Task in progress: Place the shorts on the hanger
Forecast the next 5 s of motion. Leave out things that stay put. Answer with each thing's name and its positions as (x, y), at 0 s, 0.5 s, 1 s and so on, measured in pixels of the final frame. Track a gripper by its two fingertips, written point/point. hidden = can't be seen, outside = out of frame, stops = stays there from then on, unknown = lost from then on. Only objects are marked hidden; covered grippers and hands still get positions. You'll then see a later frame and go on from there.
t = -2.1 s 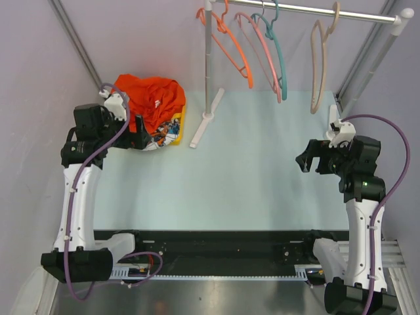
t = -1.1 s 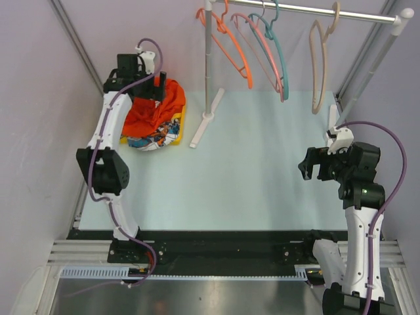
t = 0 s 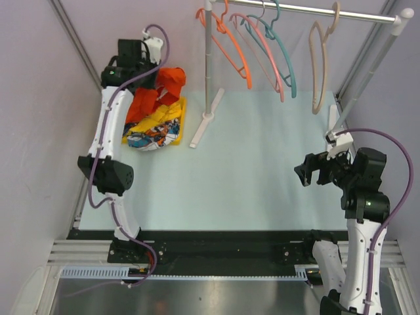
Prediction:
orange shorts: (151, 94) (179, 108) (220, 151) (215, 168) (217, 169) (217, 168) (216, 167) (217, 163) (221, 157) (226, 157) (224, 186)
robot's left gripper: (155, 82)/(155, 82) (177, 62)/(177, 62) (222, 114)/(222, 114) (220, 142)/(223, 145) (190, 131)/(201, 142) (175, 146)/(186, 166) (176, 144)/(180, 167) (192, 149)/(189, 169) (184, 138)/(184, 138) (180, 129)/(181, 130) (182, 180)/(182, 181)
robot's right gripper: (296, 168)/(319, 160) (289, 175)/(309, 160) (288, 183)/(307, 164) (289, 197)/(305, 175) (274, 214)/(276, 189) (248, 214)/(244, 191) (244, 193)/(242, 182) (245, 183)/(245, 183) (267, 146)/(267, 146) (278, 127)/(279, 127) (259, 186)/(259, 185)

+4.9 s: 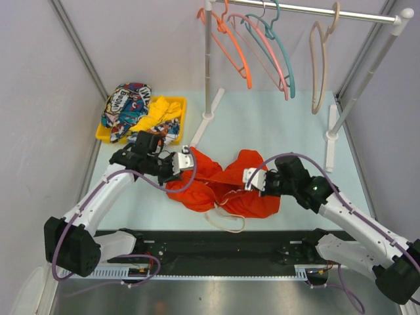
beige hanger: (322, 58) (322, 58) (322, 58) (322, 58) (322, 58) (322, 57) (322, 56) (325, 68) (329, 105) (310, 138) (268, 163)
robot's left gripper: (182, 178)/(182, 178) (178, 178)/(180, 193) (177, 157)/(184, 180) (172, 134)/(187, 155) (169, 134)/(185, 153) (168, 134)/(184, 153) (168, 134)/(184, 152) (168, 134)/(185, 153) (171, 138)/(187, 156) (175, 151)/(190, 167) (174, 161)/(183, 183)
robot's right gripper: (261, 183)/(261, 183) (262, 195)/(265, 172) (285, 176)/(302, 149) (321, 70)/(354, 70) (325, 66)/(351, 72) (305, 77)/(326, 79) (318, 82)/(319, 82) (331, 77)/(331, 77) (341, 123)/(341, 123) (331, 174)/(331, 173) (314, 181)/(314, 181)

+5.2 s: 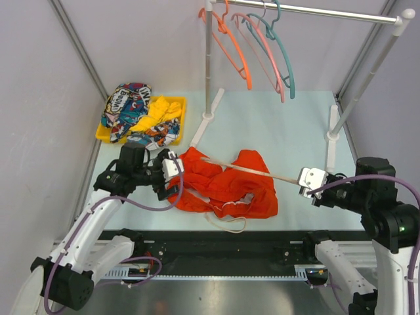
beige hanger: (253, 172) (237, 194) (243, 198) (244, 198) (243, 198) (236, 197) (227, 197) (224, 197) (221, 189) (219, 175) (216, 171)
robot's left gripper: (175, 167)/(181, 190) (176, 173)/(178, 197) (178, 168)/(180, 192) (179, 167)/(182, 191) (180, 176)/(179, 199) (179, 185)/(178, 199) (180, 184)/(178, 204) (178, 193)/(175, 213) (180, 199)/(180, 199) (182, 188)/(183, 189) (178, 188)/(178, 190)
robot's right gripper: (303, 183)/(303, 182) (281, 197)/(281, 196) (288, 204)/(288, 203) (289, 205)/(289, 205) (280, 202)/(280, 202) (266, 194)/(266, 194) (259, 198)/(259, 197) (256, 196)/(256, 196) (252, 194)/(252, 193) (258, 185)/(270, 165) (253, 189)/(263, 168)

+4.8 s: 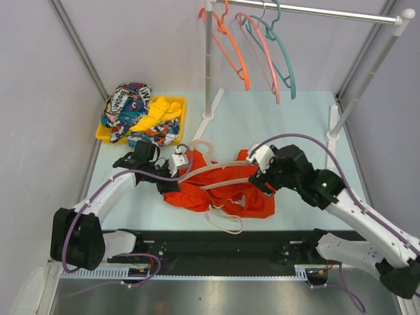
orange shorts: (221, 186) (220, 186) (219, 186) (218, 186) (217, 185) (221, 183) (222, 183) (221, 182) (217, 182) (213, 182) (213, 181)
beige hanger: (217, 171) (213, 170) (211, 162) (209, 158) (205, 156) (209, 167) (213, 173) (214, 174) (212, 173) (210, 170) (211, 168)
robot's left gripper: (180, 188)/(181, 189) (179, 187)/(180, 189) (177, 186)/(178, 187) (177, 185)/(178, 186) (172, 184)/(173, 185) (171, 192)/(171, 193) (169, 192)/(169, 193) (172, 186)/(172, 188) (170, 182)/(170, 184) (165, 177)/(165, 179) (166, 175)/(166, 177)
robot's right gripper: (257, 184)/(269, 165) (252, 183)/(264, 160) (248, 181)/(258, 157) (229, 198)/(234, 175) (255, 181)/(257, 177) (270, 168)/(270, 168) (275, 167)/(275, 167) (274, 168)/(274, 168) (266, 168)/(282, 151) (241, 182)/(245, 159) (220, 178)/(221, 165)

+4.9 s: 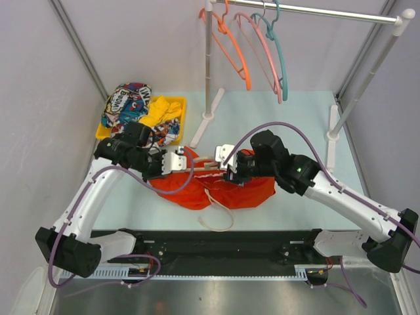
orange shorts: (213, 181) (215, 181) (217, 181) (223, 181) (239, 179) (254, 184) (279, 172) (321, 118) (334, 91) (331, 94) (331, 100)
beige hanger: (210, 168) (214, 167) (217, 166) (224, 168) (245, 166) (272, 165) (307, 152) (349, 83) (364, 44) (360, 48) (361, 52)
robot's left gripper: (166, 175)/(166, 177) (169, 174)/(169, 176) (172, 171)/(172, 173) (177, 164)/(177, 174) (177, 141)/(181, 159) (194, 137)/(196, 155) (196, 139)/(199, 166) (194, 147)/(197, 175) (193, 153)/(197, 180) (192, 155)/(196, 182) (189, 155)/(198, 175)
robot's right gripper: (220, 178)/(221, 165) (249, 168)/(251, 156) (230, 180)/(232, 163) (236, 169)/(236, 169) (263, 168)/(263, 168) (281, 176)/(281, 176) (313, 162)/(313, 162) (354, 100)/(354, 100) (365, 57)/(365, 57) (360, 59)/(360, 59) (348, 62)/(371, 67)

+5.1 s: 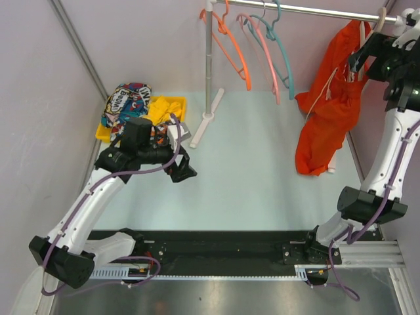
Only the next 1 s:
robot's left gripper: (186, 153)/(197, 172) (159, 135)/(175, 146) (145, 161)/(165, 171)
robot's right gripper: (351, 58)/(378, 64) (308, 92)/(337, 85) (276, 166)/(296, 152)

